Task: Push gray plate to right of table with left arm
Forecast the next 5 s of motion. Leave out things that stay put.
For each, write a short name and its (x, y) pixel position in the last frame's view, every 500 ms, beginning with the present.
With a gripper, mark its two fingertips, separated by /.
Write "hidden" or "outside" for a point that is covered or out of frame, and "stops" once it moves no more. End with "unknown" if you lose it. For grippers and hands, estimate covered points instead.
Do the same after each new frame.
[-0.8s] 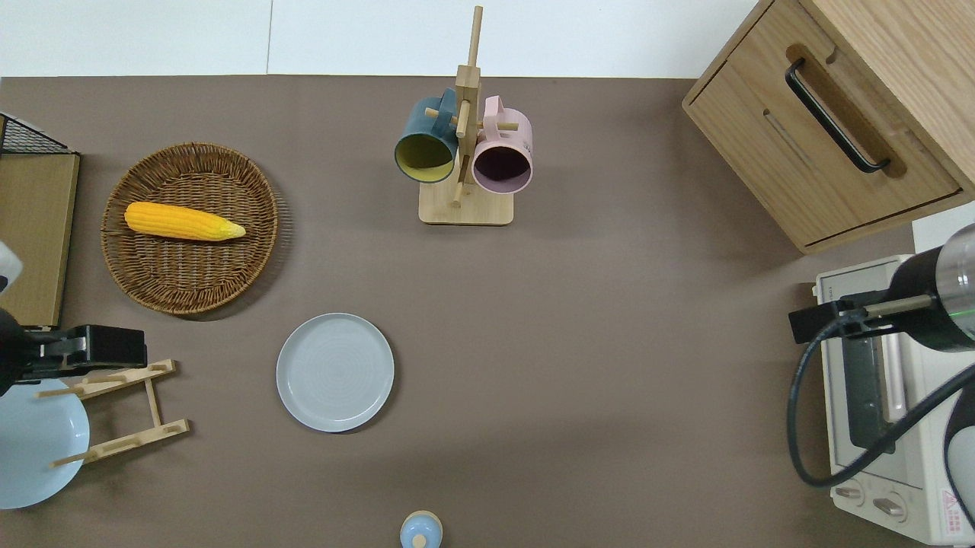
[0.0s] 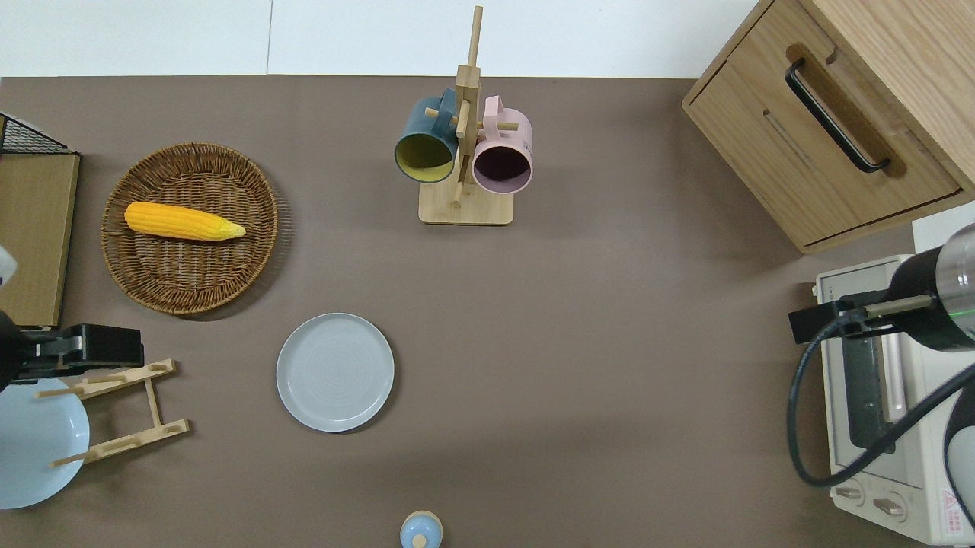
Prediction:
robot's left gripper: (139, 358)/(41, 374) (139, 358)/(41, 374) (139, 358)/(41, 374) (139, 358)/(40, 374) (120, 360)/(21, 379) (167, 370)/(81, 386) (227, 375)/(158, 387) (283, 398)/(224, 408) (312, 407)/(261, 416) (305, 404)/(275, 410) (298, 398)/(294, 399)

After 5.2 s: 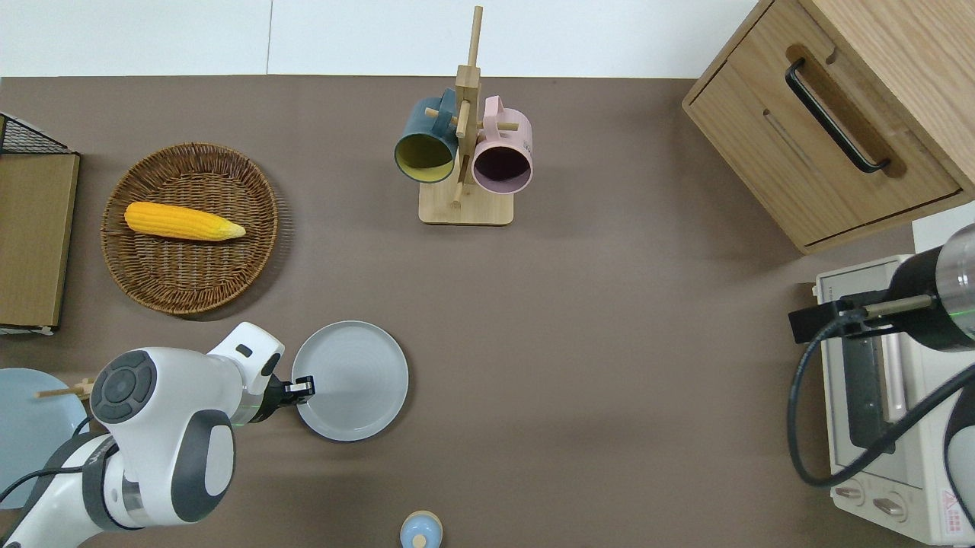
gray plate: (350, 381) (403, 371) (457, 361) (512, 359) (540, 359) (564, 359) (573, 356) stops
robot's left gripper: (304, 397)/(301, 397) (355, 390)/(353, 391) (411, 382)/(409, 383) (467, 385)/(465, 386) (501, 387)/(499, 388) (522, 388)/(520, 389) (546, 382)/(519, 398) (517, 357)/(468, 379) (424, 331)/(370, 347) (313, 327)/(251, 343) (215, 333)/(141, 352)

